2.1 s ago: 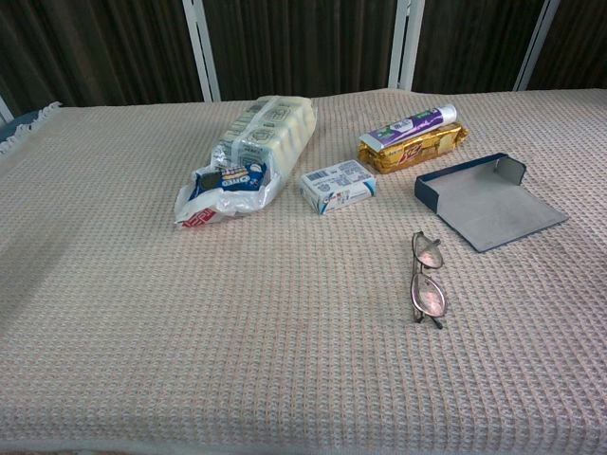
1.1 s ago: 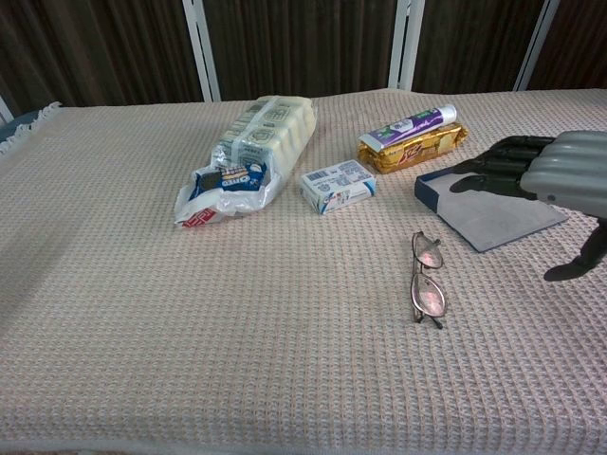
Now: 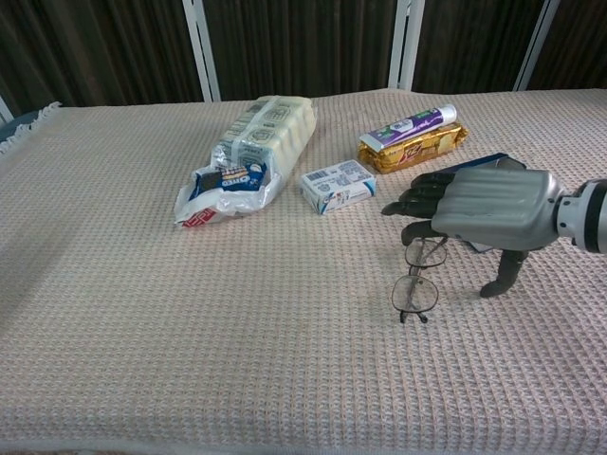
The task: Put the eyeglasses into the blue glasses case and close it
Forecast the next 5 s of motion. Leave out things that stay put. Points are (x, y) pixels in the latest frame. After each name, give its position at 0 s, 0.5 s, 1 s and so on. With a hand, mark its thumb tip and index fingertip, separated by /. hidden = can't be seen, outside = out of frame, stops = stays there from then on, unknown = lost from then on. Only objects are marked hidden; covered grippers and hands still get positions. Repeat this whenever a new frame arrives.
thin metal-framed eyeglasses: (419, 277) (432, 283) (448, 290) (451, 291) (451, 291) (450, 290) (448, 280) (455, 249) (488, 198) (496, 183) (478, 188)
five-fingered robot hand: (481, 294)/(406, 244) (499, 294)/(432, 248) (531, 301)/(458, 250) (479, 302)/(447, 265) (451, 294)/(441, 273) (449, 295)/(449, 281) (443, 274)/(449, 272) (449, 243)/(456, 241) (484, 193)/(491, 191) (492, 179)/(498, 176) (472, 184)/(477, 180)

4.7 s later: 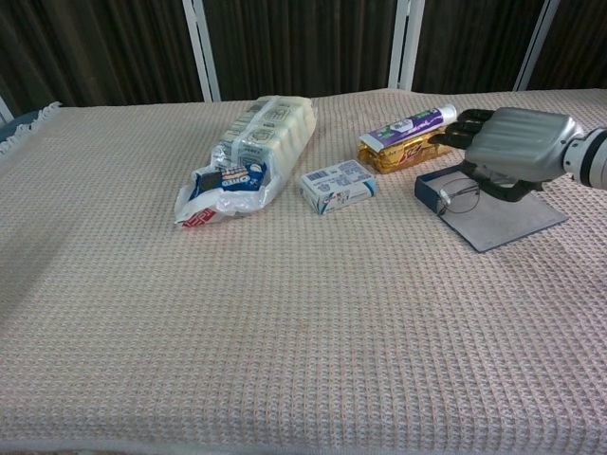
thin metal-framed eyeglasses: (486, 189) (472, 188) (472, 191) (472, 192) (472, 192) (472, 192) (463, 189) (461, 189) stops
five-fingered robot hand: (481, 185)/(487, 181) (467, 183)/(471, 179) (476, 187)/(456, 159) (486, 188)/(453, 148) (475, 195)/(450, 161) (468, 196)/(451, 166) (459, 188)/(445, 164) (496, 207)/(475, 174) (529, 236)/(507, 197) (525, 250)/(513, 221) (512, 242)/(504, 221)

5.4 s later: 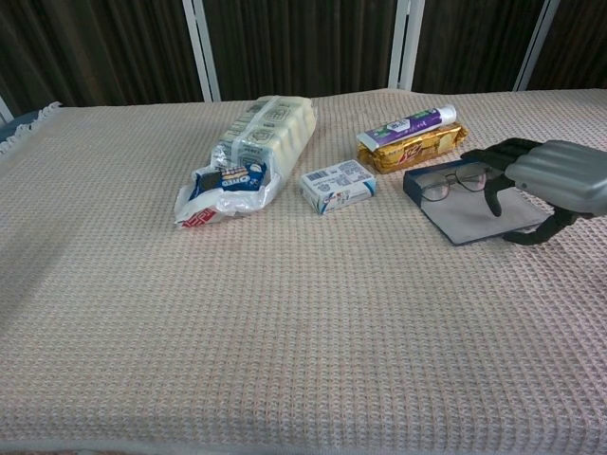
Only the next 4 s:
thin metal-framed eyeglasses: (454, 182) (442, 173) (445, 174) (482, 195) (506, 218) hidden hidden hidden hidden
blue glasses case: (472, 198) (453, 177) (457, 178) (495, 204) (522, 227) (525, 220) stops
five-fingered robot hand: (503, 236)/(498, 215) (477, 198)/(482, 189) (469, 191)/(471, 182) (492, 214)/(491, 200) (518, 231)/(514, 214) (521, 206)/(520, 192) (521, 201)/(511, 177) (532, 205)/(503, 153) (540, 208)/(508, 140)

